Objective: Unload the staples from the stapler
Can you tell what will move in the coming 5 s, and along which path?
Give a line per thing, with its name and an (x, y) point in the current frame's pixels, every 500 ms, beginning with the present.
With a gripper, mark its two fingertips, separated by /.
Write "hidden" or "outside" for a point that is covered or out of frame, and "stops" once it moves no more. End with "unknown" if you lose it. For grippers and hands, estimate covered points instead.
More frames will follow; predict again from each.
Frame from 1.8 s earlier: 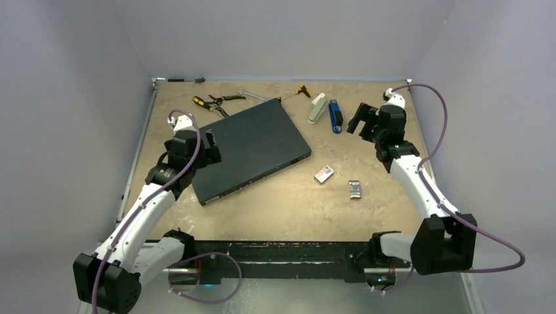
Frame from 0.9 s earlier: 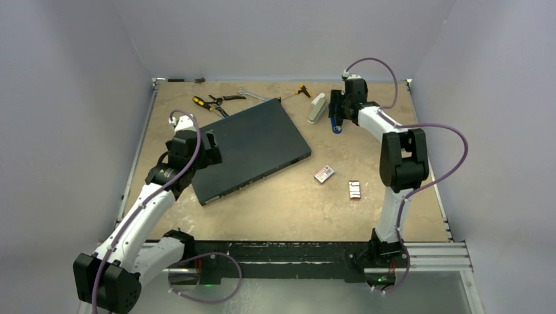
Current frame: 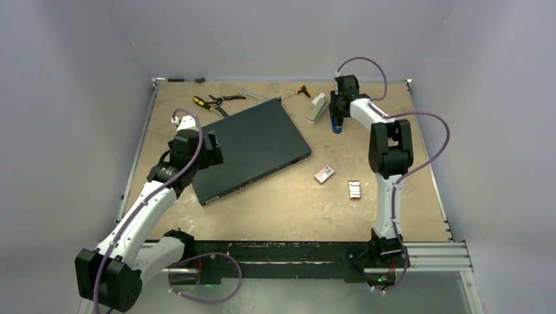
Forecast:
blue stapler: (335, 116) (332, 123) (328, 130) (318, 147) (307, 164) (306, 167) (306, 166) (309, 164) (312, 161) (310, 165) (305, 171)
robot's left gripper: (194, 158)/(219, 153) (194, 158)/(220, 153) (224, 153)/(248, 151) (267, 173)/(288, 178) (281, 170)/(297, 173) (292, 173)/(305, 174) (301, 175)/(306, 175) (308, 173)/(311, 173) (314, 171)/(315, 171) (302, 175)/(303, 175) (297, 182)/(298, 183)
robot's right gripper: (333, 115)/(339, 115) (337, 120)/(342, 120) (328, 128)/(334, 129) (304, 164)/(308, 164) (305, 165)/(310, 166) (305, 163)/(309, 164) (306, 164)/(310, 164) (309, 163)/(313, 164) (309, 165)/(314, 165) (309, 167)/(314, 167) (311, 171)/(317, 170)

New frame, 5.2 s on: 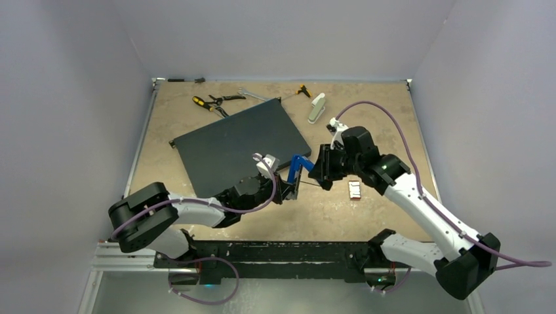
blue stapler: (303, 173) (301, 173) (296, 176) (293, 186) (290, 203) (290, 198) (286, 173) (282, 154) (278, 153) stops
robot's left gripper: (294, 186)/(295, 186) (287, 188)/(287, 189) (283, 194)/(284, 195) (283, 206)/(283, 207) (281, 230)/(281, 230) (289, 204)/(290, 204) (289, 176)/(289, 176) (286, 160)/(286, 159) (281, 160)/(281, 159) stops
robot's right gripper: (310, 173)/(316, 172) (307, 169)/(312, 168) (304, 163)/(310, 162) (304, 158)/(309, 157) (305, 123)/(305, 123) (309, 128)/(316, 126) (303, 155)/(316, 134) (300, 164)/(309, 144) (291, 166)/(299, 148) (286, 163)/(294, 146) (287, 158)/(295, 141)

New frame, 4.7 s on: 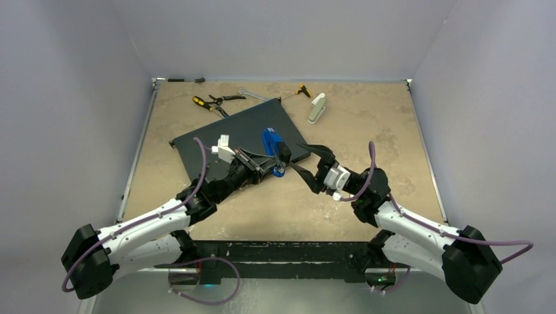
blue stapler: (275, 151) (275, 150) (277, 154) (284, 154) (281, 155) (276, 161) (277, 163) (289, 167) (300, 170) (298, 158) (295, 162)
robot's left gripper: (280, 159)/(280, 158) (280, 162)/(281, 161) (282, 174)/(282, 173) (290, 185)/(290, 184) (286, 189)/(286, 189) (279, 193)/(280, 193) (270, 189)/(271, 190) (273, 183)/(274, 184) (281, 175)/(281, 177) (298, 185)/(299, 186) (300, 194)/(301, 194)
robot's right gripper: (287, 161)/(295, 144) (285, 150)/(295, 132) (282, 134)/(294, 116) (273, 134)/(284, 117) (271, 131)/(281, 115) (270, 135)/(275, 130) (278, 141)/(283, 137) (296, 160)/(301, 155) (306, 158)/(311, 154) (293, 132)/(299, 129) (283, 135)/(290, 132)

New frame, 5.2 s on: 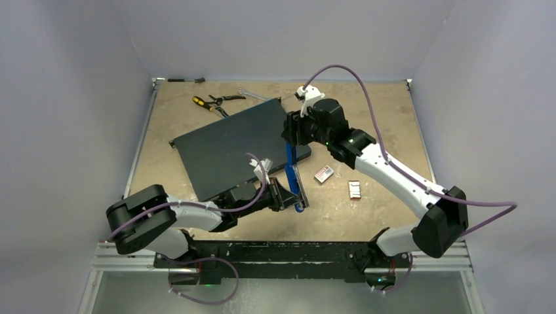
blue stapler: (294, 164) (290, 167) (290, 164) (290, 162) (293, 160) (311, 147) (342, 128) (354, 119) stops
robot's left gripper: (301, 197)/(302, 197) (303, 197)/(303, 197) (305, 194)/(305, 194) (306, 193)/(307, 193) (303, 192)/(308, 191) (292, 177)/(299, 176) (274, 171)/(291, 174) (270, 175)/(288, 180) (264, 173)/(285, 179) (278, 140)/(302, 147) (302, 121)/(319, 131)
robot's right gripper: (283, 133)/(295, 128) (288, 141)/(302, 133) (290, 171)/(298, 166) (291, 175)/(296, 172) (293, 170)/(295, 169) (312, 152)/(314, 152) (347, 129)/(350, 129) (354, 117)/(357, 116) (351, 125)/(356, 124) (352, 101)/(367, 101) (345, 117)/(360, 121)

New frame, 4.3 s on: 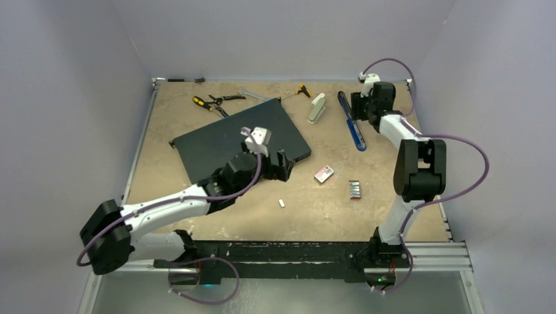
pale green and white stapler: (317, 111) (317, 111) (317, 111) (317, 111) (317, 111) (312, 115) (306, 121) (296, 136) (286, 155) (284, 160) (283, 160)
robot's left gripper: (270, 154)/(294, 161) (300, 119)/(320, 129) (305, 118)/(321, 130) (306, 115)/(321, 125) (314, 113)/(321, 117) (313, 120)/(318, 123) (311, 118)/(315, 122) (289, 159)/(292, 166) (284, 160)/(287, 167) stops
robot's right gripper: (352, 112)/(364, 110) (347, 117)/(361, 120) (352, 116)/(368, 119) (352, 126)/(368, 129) (354, 129)/(365, 131) (354, 132)/(361, 134) (348, 131)/(359, 133) (324, 142)/(331, 143) (304, 147)/(308, 149) (297, 150)/(301, 152) (288, 161)/(289, 161)

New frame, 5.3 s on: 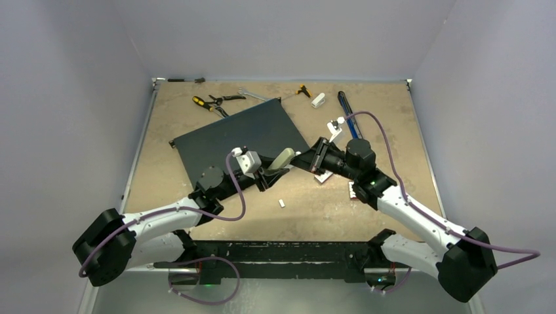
robot's left gripper: (286, 162)/(289, 169) (286, 150)/(297, 170) (289, 149)/(298, 166) (293, 153)/(297, 160) (291, 155)/(294, 162) (284, 156)/(287, 163) (275, 145)/(279, 152) (266, 141)/(270, 149) (275, 148)/(280, 155) (279, 153)/(284, 159) (281, 153)/(285, 159)
robot's right gripper: (289, 160)/(290, 160) (292, 152)/(293, 152) (296, 158)/(298, 158) (296, 158)/(298, 158) (299, 161)/(300, 162) (298, 169)/(298, 170) (300, 169)/(300, 176) (301, 164)/(307, 169) (309, 137)/(319, 134) (295, 141)/(301, 140) (285, 155)/(291, 154)

